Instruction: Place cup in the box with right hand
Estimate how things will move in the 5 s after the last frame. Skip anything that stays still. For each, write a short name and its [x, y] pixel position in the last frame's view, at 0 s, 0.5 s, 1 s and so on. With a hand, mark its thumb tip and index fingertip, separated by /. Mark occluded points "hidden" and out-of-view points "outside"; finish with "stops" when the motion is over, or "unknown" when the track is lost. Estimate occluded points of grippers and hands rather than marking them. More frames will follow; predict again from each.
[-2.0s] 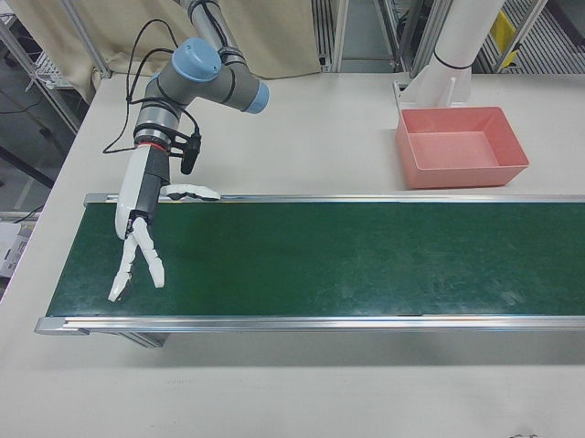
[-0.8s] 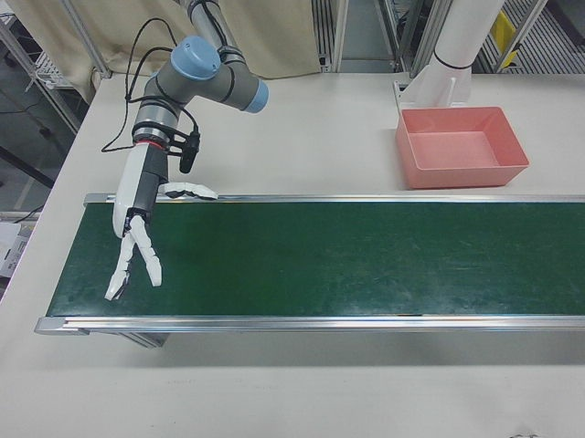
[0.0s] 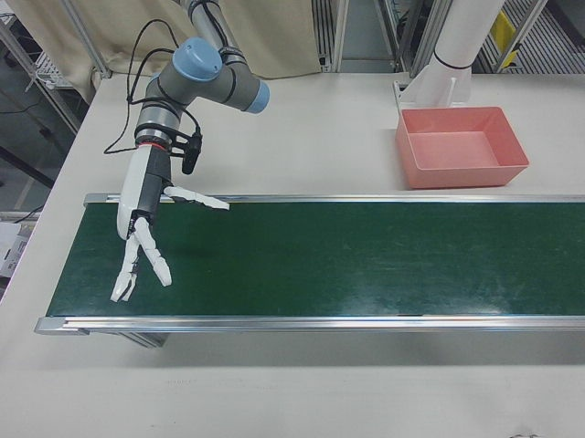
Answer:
blue plastic cup: hidden hidden hidden hidden hidden hidden [562, 256] [519, 256] [476, 256] [430, 255] [382, 256]
white five-fingered robot hand: [229, 207]/[168, 284] [230, 207]/[171, 285] [232, 208]/[175, 286] [233, 208]/[176, 287] [232, 207]/[175, 288] [230, 208]/[173, 289] [229, 213]/[173, 292] [230, 218]/[176, 299] [231, 224]/[179, 306] [234, 227]/[184, 310] [240, 227]/[192, 311]

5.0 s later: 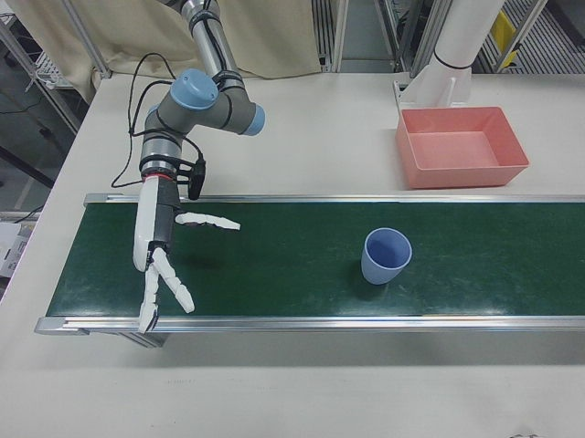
blue plastic cup: [386, 255] [336, 256] [287, 256] [244, 255] [214, 252] [297, 199] [382, 145] [461, 94] [488, 74] [460, 100] [432, 126]
white five-fingered robot hand: [239, 227]/[191, 311] [244, 224]/[199, 306] [248, 222]/[208, 301] [247, 226]/[215, 297] [240, 241]/[220, 293] [314, 186]/[315, 235] [390, 129]/[412, 177] [460, 77]/[501, 121] [492, 52]/[535, 90] [492, 46]/[536, 91] [492, 41]/[537, 93]

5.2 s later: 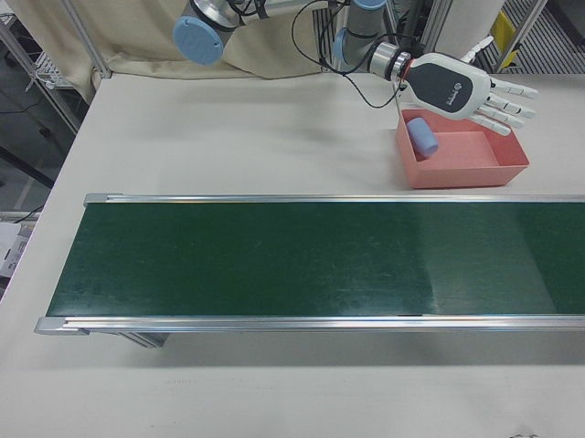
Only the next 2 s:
white five-fingered robot hand: [492, 38]/[537, 93] [440, 116]/[488, 153] [359, 157]/[363, 211] [271, 190]/[221, 269] [223, 208]/[144, 301]

